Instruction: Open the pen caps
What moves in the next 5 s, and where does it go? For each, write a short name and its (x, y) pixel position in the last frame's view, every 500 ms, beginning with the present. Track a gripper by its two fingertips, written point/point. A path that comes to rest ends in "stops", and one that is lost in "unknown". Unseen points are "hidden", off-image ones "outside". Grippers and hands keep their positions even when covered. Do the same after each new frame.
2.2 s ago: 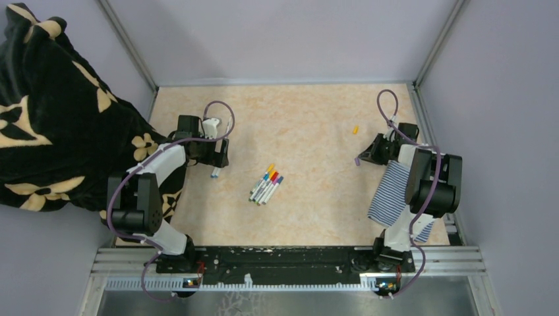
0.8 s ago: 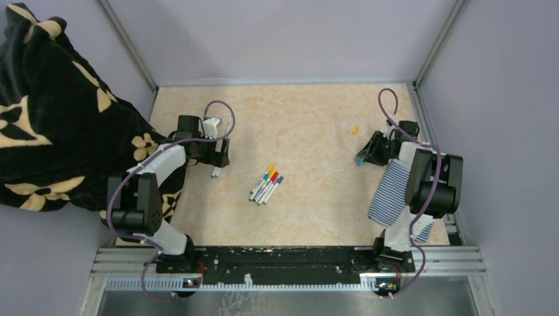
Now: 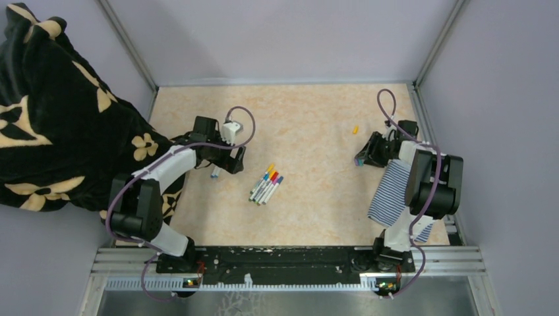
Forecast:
white pen with yellow tip: (261, 179) (261, 179) (261, 179) (253, 173) (252, 169) (255, 160) (257, 154) hidden hidden hidden hidden
yellow pen cap: (270, 168) (270, 168) (270, 168) (263, 166) (265, 159) (268, 150) (270, 145) hidden hidden hidden hidden
robot's left gripper: (226, 158)/(243, 168) (240, 167)/(254, 180) (244, 171)/(256, 184) (248, 171)/(253, 176) (250, 171)/(250, 171) (251, 169)/(251, 169) (257, 153)/(257, 153) (268, 162)/(268, 162) (268, 162)/(268, 162) stops
robot's right gripper: (356, 157)/(364, 161) (360, 134)/(375, 138) (350, 125)/(366, 128) (347, 125)/(362, 127) (339, 129)/(354, 130) (324, 137)/(335, 137) (300, 132)/(308, 131) (279, 148)/(287, 149) (278, 152)/(283, 153) stops

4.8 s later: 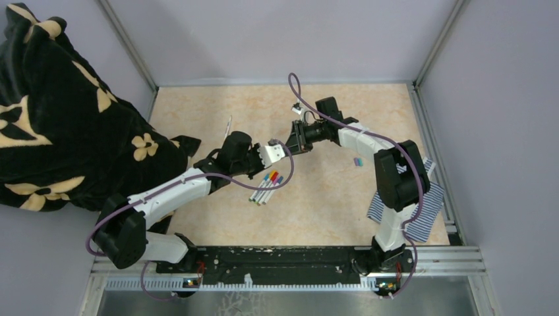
white pen with yellow tip: hidden hidden hidden hidden hidden hidden (277, 156) (277, 156) hidden hidden (224, 125)
robot's left gripper: (267, 163)/(267, 163) (266, 159)/(269, 167) (267, 162)/(268, 164) (269, 166)/(269, 166) (268, 162)/(268, 162) (272, 160)/(272, 160) (277, 159)/(277, 159) (279, 159)/(279, 159) (264, 168)/(264, 168) (239, 136)/(239, 136) (225, 126)/(225, 126)
robot's right gripper: (280, 155)/(281, 155) (280, 155)/(281, 156) (279, 157)/(280, 157) (280, 158)/(281, 158) (282, 156)/(283, 156) (286, 153)/(287, 153) (292, 152)/(293, 151) (295, 151)/(296, 151) (310, 136)/(311, 135) stops

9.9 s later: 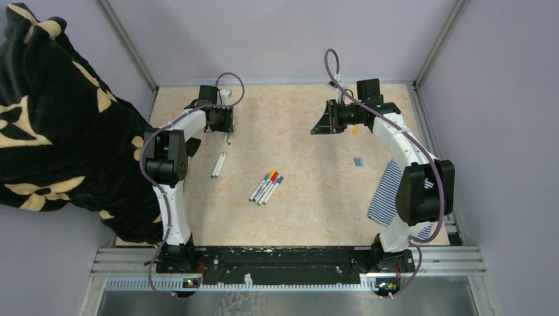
robot's left gripper: (226, 130)/(233, 131) (226, 130)/(234, 131) (223, 128)/(238, 130) (217, 134)/(235, 141) (223, 152)/(238, 163) (226, 154)/(239, 166) (227, 154)/(240, 167) (227, 155)/(240, 167) (228, 156)/(240, 168) (228, 156)/(240, 168) (243, 161)/(255, 177)
robot's right gripper: (311, 132)/(312, 132) (312, 132)/(313, 131) (328, 126)/(329, 126) (351, 121)/(352, 122) (361, 126)/(363, 126) (363, 125)/(365, 126) (362, 128)/(364, 129) (360, 127)/(364, 129) (357, 127)/(362, 129) (349, 126)/(355, 128) (352, 117)/(362, 119)

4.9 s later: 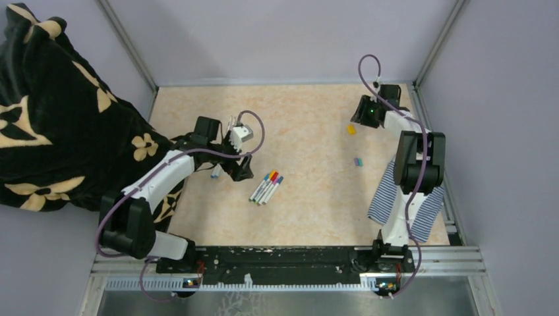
white pen with blue cap: (259, 188) (259, 188) (258, 188) (257, 187) (255, 184) (248, 180) (248, 180) (249, 179) (248, 178) (248, 169) (257, 155)
robot's left gripper: (241, 160)/(252, 175) (245, 164)/(258, 180) (249, 169)/(261, 183) (252, 174)/(261, 185) (253, 175)/(259, 182) (254, 173)/(255, 174) (248, 169)/(254, 175) (248, 175)/(252, 179) (251, 176)/(251, 176) (250, 167)/(250, 167) (259, 151)/(259, 151)
robot's right gripper: (351, 120)/(360, 123) (349, 116)/(365, 119) (346, 122)/(361, 124) (346, 121)/(361, 123) (345, 122)/(361, 123) (345, 122)/(360, 123) (345, 122)/(360, 123) (344, 122)/(359, 123) (343, 122)/(357, 123) (329, 124)/(341, 124) (311, 135)/(321, 134)

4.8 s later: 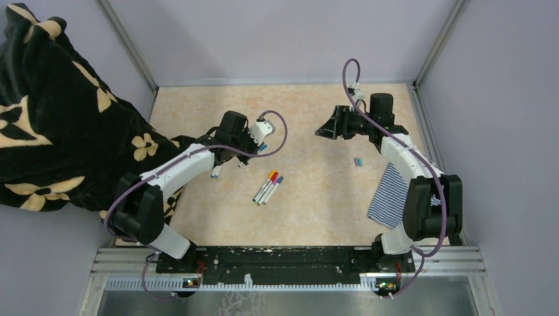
white pen with blue cap: (252, 156) (265, 152) (271, 151) (272, 151) (272, 152) (272, 152) (273, 152) (274, 152) (276, 151) (278, 153) (281, 151)
robot's left gripper: (256, 154)/(256, 154) (266, 146)/(266, 146) (277, 152)/(277, 152) (278, 153)/(278, 153) (278, 154)/(278, 154) (275, 150)/(280, 162) (276, 153)/(279, 161) (277, 156)/(277, 156) (280, 149)/(281, 150) (283, 155)/(283, 156) (285, 149)/(286, 150)
robot's right gripper: (316, 133)/(326, 132) (300, 131)/(309, 129) (283, 143)/(289, 141) (281, 147)/(286, 146) (282, 148)/(283, 148) (283, 149)/(283, 148) (285, 147)/(285, 147) (286, 146)/(286, 146) (290, 141)/(291, 141) (294, 147)/(294, 147) (297, 142)/(298, 142)

